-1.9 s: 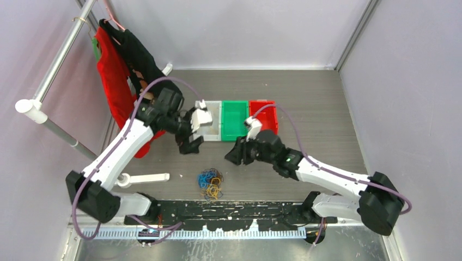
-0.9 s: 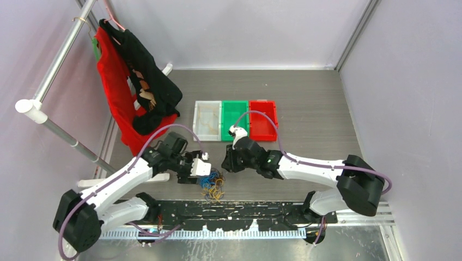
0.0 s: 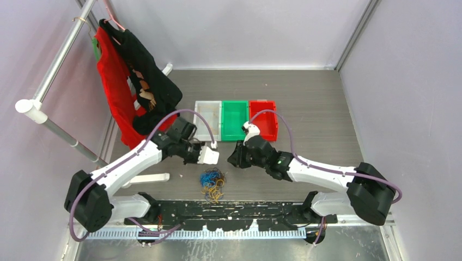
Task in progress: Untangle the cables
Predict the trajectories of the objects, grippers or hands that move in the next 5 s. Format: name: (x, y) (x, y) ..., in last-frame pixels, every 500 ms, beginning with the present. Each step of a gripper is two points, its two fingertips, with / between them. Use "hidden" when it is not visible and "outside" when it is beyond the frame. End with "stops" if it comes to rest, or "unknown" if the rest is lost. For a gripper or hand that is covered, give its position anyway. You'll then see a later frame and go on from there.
tangled multicolored cable bundle: (212, 184) (212, 184) (212, 185) (209, 179) (209, 173) (208, 173) (206, 172) stops
light blue cable: (209, 177) (209, 177) (209, 179) (209, 174) (212, 169) (212, 169) (211, 168) stops
light blue cable: (208, 179) (208, 179) (208, 181) (209, 175) (212, 169) (212, 170) (211, 169) stops
long dark blue cable: (212, 182) (212, 182) (211, 184) (210, 179) (211, 172) (211, 172) (209, 171) stops
robot's left gripper: (205, 161)/(205, 161) (203, 163)/(201, 172) (210, 171)/(207, 180) (213, 152)/(213, 153) (213, 155)/(212, 161) (209, 160)/(207, 168) (205, 164)/(205, 164) (208, 156)/(208, 156) (208, 163)/(202, 174) (208, 167)/(204, 170) (207, 165)/(206, 165)
robot's right gripper: (228, 160)/(231, 159) (224, 155)/(232, 154) (234, 152)/(242, 152) (237, 151)/(244, 152) (231, 151)/(240, 151) (227, 154)/(236, 154) (228, 153)/(236, 153) stops

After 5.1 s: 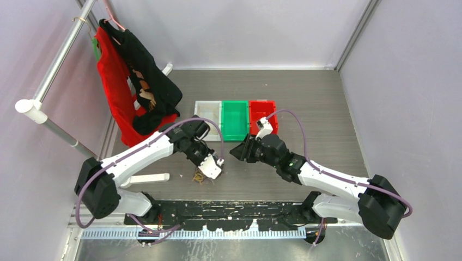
tangled multicolored cable bundle: (207, 169) (210, 164) (214, 161) (215, 161) (216, 163) (211, 174) stops
light blue cable: (209, 166) (211, 155) (212, 149) (212, 148) (213, 143) (225, 122) (226, 119) (226, 121) (231, 120) (240, 113) (239, 116)
light blue cable: (209, 167) (210, 157) (211, 153) (210, 154) (208, 158) (206, 173) (205, 177) stops
robot's left gripper: (209, 161)/(208, 161) (212, 148)/(212, 148) (217, 143)/(217, 144) (222, 139)/(222, 140) (225, 130)/(225, 131) (229, 111)/(229, 112) (228, 107)/(228, 108) (228, 112)/(228, 113) (229, 116)/(229, 116) (217, 112)/(218, 139) (195, 110)/(201, 136)
robot's right gripper: (231, 151)/(236, 152) (227, 150)/(235, 150) (222, 147)/(230, 141) (211, 147)/(217, 140) (209, 143)/(213, 139) (214, 150)/(220, 146) (221, 150)/(229, 144) (226, 135)/(238, 127) (230, 115)/(232, 114) (244, 107)/(245, 107) (242, 109)/(243, 109)

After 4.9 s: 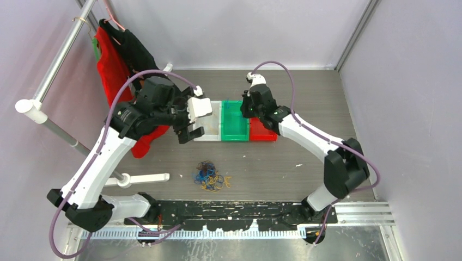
tangled multicolored cable bundle: (210, 177) (210, 177) (210, 177) (210, 177) (210, 176) (211, 175) (209, 168) (207, 164) (205, 161) (206, 158) (205, 153)
light blue cable: (239, 115) (237, 122) (236, 125) (236, 125) (236, 125) (236, 125) hidden hidden hidden (236, 125) (236, 125)
light blue cable: (205, 177) (205, 177) (205, 177) (205, 177) (204, 175) (204, 174) (200, 169) (200, 167) (197, 164) (200, 160) (200, 152)
long dark blue cable: (208, 176) (208, 176) (208, 176) (208, 176) (208, 175) (208, 175) (207, 171) (207, 166) (206, 165) (207, 161) (206, 156)
robot's left gripper: (197, 109)/(202, 135) (191, 111)/(197, 138) (178, 107)/(189, 130) (175, 129)/(184, 150) (176, 129)/(185, 151) (178, 134)/(185, 155) (188, 143)/(193, 163) (200, 142)/(203, 154) (203, 149)/(203, 149) (204, 141)/(204, 141) (205, 137)/(206, 137)
robot's right gripper: (242, 108)/(243, 108) (239, 109)/(243, 109) (225, 120)/(234, 118) (206, 165)/(211, 161) (209, 173)/(213, 169) (209, 164)/(209, 164) (202, 146)/(202, 145) (199, 143)/(199, 143) (195, 141)/(198, 139) (213, 139)/(220, 133) (206, 142)/(213, 135)

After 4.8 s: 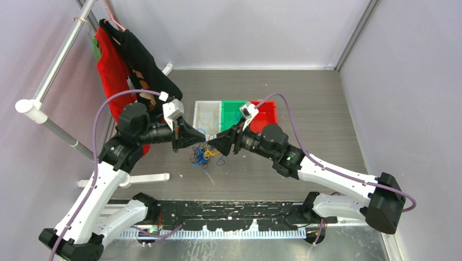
tangled multicolored cable bundle: (206, 154) (204, 153) (203, 152) (202, 152) (203, 154) (223, 162) (228, 159) stops
light blue cable: (201, 153) (200, 152) (200, 150) (202, 148) (201, 139) (206, 120) (196, 120) (215, 113) (234, 106) (236, 111) (236, 115)
long dark blue cable: (206, 156) (205, 155) (203, 155) (201, 155) (202, 157) (222, 167) (227, 164) stops
robot's left gripper: (205, 137)/(205, 137) (205, 136)/(205, 137) (205, 133)/(205, 133) (206, 132)/(207, 133) (210, 127)/(210, 127) (206, 103)/(206, 104) (201, 86)/(201, 87) (219, 98)/(220, 98) (240, 90)/(241, 90) (245, 91)/(245, 91) (252, 93)/(252, 93)
robot's right gripper: (209, 141)/(216, 135) (204, 141)/(212, 134) (203, 137)/(210, 131) (197, 137)/(205, 131) (194, 138)/(203, 131) (213, 151)/(222, 146) (221, 153)/(232, 148) (229, 123)/(245, 118) (261, 118)/(278, 120) (272, 123)/(288, 126) (274, 126)/(289, 129)

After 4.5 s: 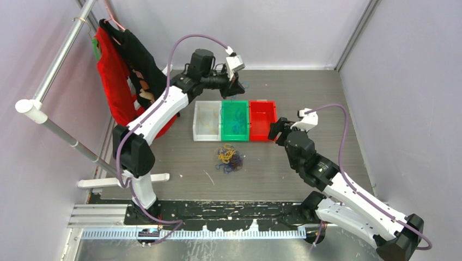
light blue cable: (236, 112) (236, 115) (235, 119) (235, 122) (235, 123) (235, 123) (235, 123) (235, 123) (235, 123) hidden hidden
robot's left gripper: (245, 91)/(245, 91) (252, 93)/(252, 94) (251, 111)/(252, 111) (240, 115)/(240, 116) (231, 110)/(235, 117) (231, 100)/(237, 114) (212, 97)/(219, 109) (198, 105)/(206, 118) (195, 106)/(204, 121) (193, 118)/(200, 133) (193, 147)/(198, 161)
robot's right gripper: (272, 123)/(288, 126) (274, 126)/(289, 129) (275, 128)/(290, 132) (276, 129)/(291, 132) (275, 129)/(290, 133) (274, 128)/(290, 131) (243, 128)/(254, 128) (234, 123)/(237, 123) (233, 119)/(235, 119) (227, 108)/(240, 106) (222, 155)/(233, 151)

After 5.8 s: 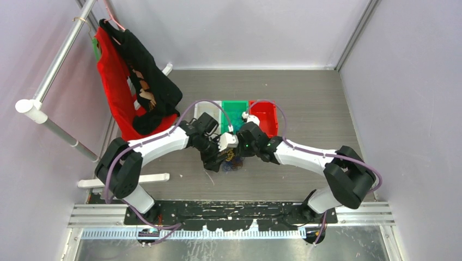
tangled multicolored cable bundle: (231, 160) (230, 160) (227, 160) (223, 161) (219, 162) (213, 159) (213, 159) (212, 169) (214, 172) (222, 173) (236, 177)
long dark blue cable: (231, 164) (231, 163) (228, 161) (226, 158) (221, 153) (215, 146) (213, 133) (210, 112) (199, 88) (192, 85) (196, 87)
robot's left gripper: (216, 159)/(218, 170) (220, 160)/(220, 165) (217, 151)/(217, 151) (207, 140)/(207, 140) (205, 128)/(205, 129) (209, 116)/(209, 116) (211, 94)/(211, 94) (206, 51)/(206, 52) outside outside outside
robot's right gripper: (234, 151)/(240, 150) (237, 147)/(241, 147) (233, 143)/(242, 143) (228, 137)/(237, 132) (220, 139)/(226, 132) (204, 139)/(209, 135) (201, 140)/(205, 137) (202, 153)/(208, 150) (199, 159)/(207, 156) (204, 164)/(213, 160) (229, 164)/(240, 165)

